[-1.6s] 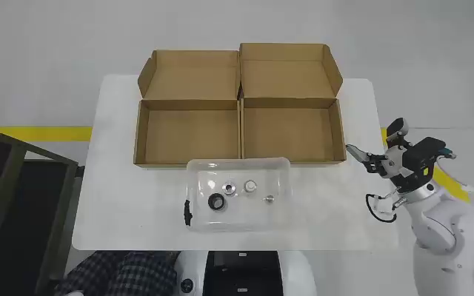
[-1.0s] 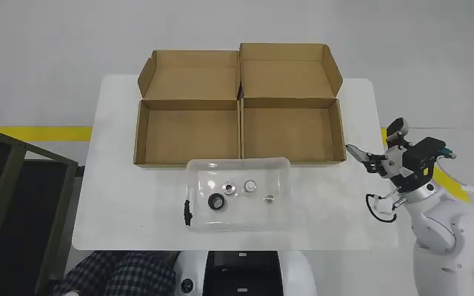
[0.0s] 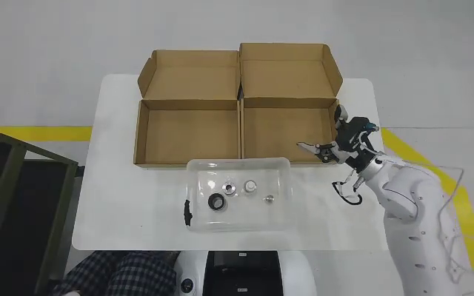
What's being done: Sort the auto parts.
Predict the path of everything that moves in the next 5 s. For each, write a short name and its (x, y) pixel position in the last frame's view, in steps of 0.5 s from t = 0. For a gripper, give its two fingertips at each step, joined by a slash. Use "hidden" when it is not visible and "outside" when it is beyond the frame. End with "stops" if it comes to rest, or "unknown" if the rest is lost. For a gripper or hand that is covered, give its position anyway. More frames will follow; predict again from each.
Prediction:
small white bottle: (250, 187) (250, 187) (250, 187) (250, 187) (250, 187) (250, 187) (250, 189) (250, 192) (258, 174) (273, 160) (289, 151)
robot's right gripper: (296, 148)/(331, 109) (277, 169)/(304, 122) (255, 199)/(271, 147) (244, 211)/(254, 159) (243, 216)/(251, 166) (241, 207)/(246, 175) (242, 199)/(244, 182) (241, 202)/(242, 183) (246, 189)/(248, 164) (268, 176)/(273, 147) (283, 167)/(290, 137)

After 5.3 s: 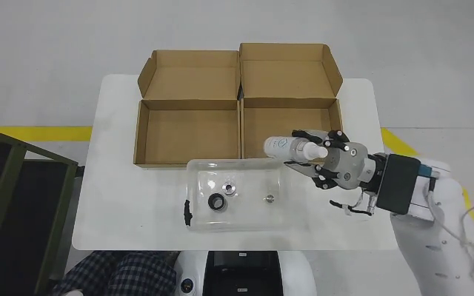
small white bottle: (294, 149) (281, 131) (270, 123) (264, 121) (259, 124) (259, 126) (263, 130) stops
robot's right gripper: (286, 165)/(294, 135) (273, 142)/(281, 118) (261, 127)/(269, 111) (255, 124)/(264, 110) (250, 127)/(258, 115) (250, 127)/(259, 115) (250, 139)/(274, 104) (259, 164)/(278, 116) (259, 205)/(266, 151) (264, 213)/(268, 162) (269, 217)/(269, 169)

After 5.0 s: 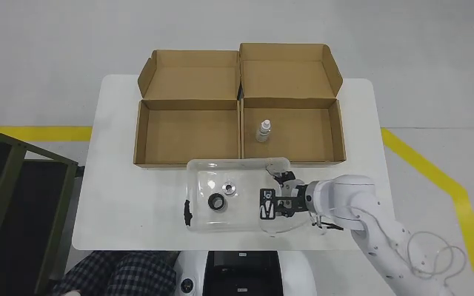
small metal fitting with tan cap: hidden hidden (270, 199) (269, 199) (266, 198) (258, 186) (246, 168) (240, 154) (242, 144) (247, 137) (250, 134)
robot's right gripper: (269, 217)/(269, 169) (268, 214)/(267, 178) (267, 210)/(265, 185) (266, 208)/(264, 190) (263, 204)/(262, 196) (253, 191)/(254, 182) (242, 170)/(244, 160) (234, 163)/(236, 151) (239, 153)/(243, 139) (243, 146)/(247, 132) (246, 142)/(250, 129)

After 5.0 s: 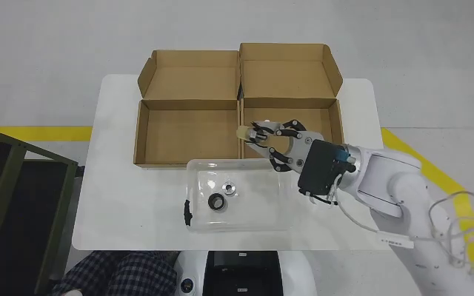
small metal fitting with tan cap: (250, 134) (261, 135) (275, 135) (285, 133) stops
robot's right gripper: (246, 142)/(250, 129) (254, 145)/(258, 135) (271, 136)/(275, 128) (278, 136)/(282, 129) (279, 135)/(282, 129) (276, 136)/(280, 130) (273, 141)/(286, 118) (280, 143)/(296, 115) (265, 178)/(277, 140) (244, 203)/(248, 166) (239, 201)/(242, 168)

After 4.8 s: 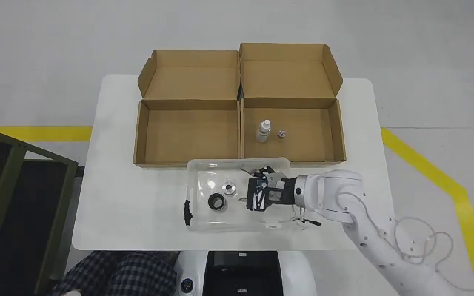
silver metal bushing: (229, 189) (229, 189) (229, 189) (229, 189) (229, 189) (229, 181) (230, 171) (235, 158) (244, 143) (241, 136) (231, 135)
robot's right gripper: (241, 203)/(244, 168) (235, 201)/(237, 169) (230, 202)/(232, 172) (226, 197)/(227, 175) (225, 193)/(225, 181) (227, 186)/(227, 173) (227, 181)/(228, 166) (230, 165)/(233, 148) (238, 152)/(242, 133) (242, 144)/(247, 125) (230, 144)/(233, 127)

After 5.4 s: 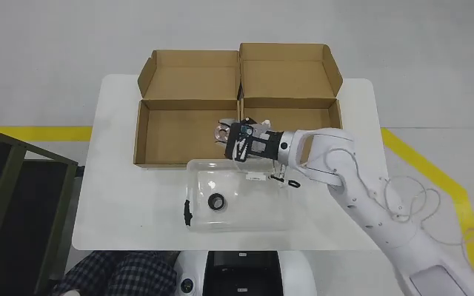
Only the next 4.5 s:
robot's right gripper: (217, 141)/(220, 127) (212, 139)/(215, 127) (217, 135)/(221, 124) (219, 139)/(223, 127) (215, 142)/(222, 121) (209, 146)/(215, 120) (210, 181)/(212, 153) (212, 207)/(212, 178) (214, 216)/(213, 184) (215, 218)/(213, 185)

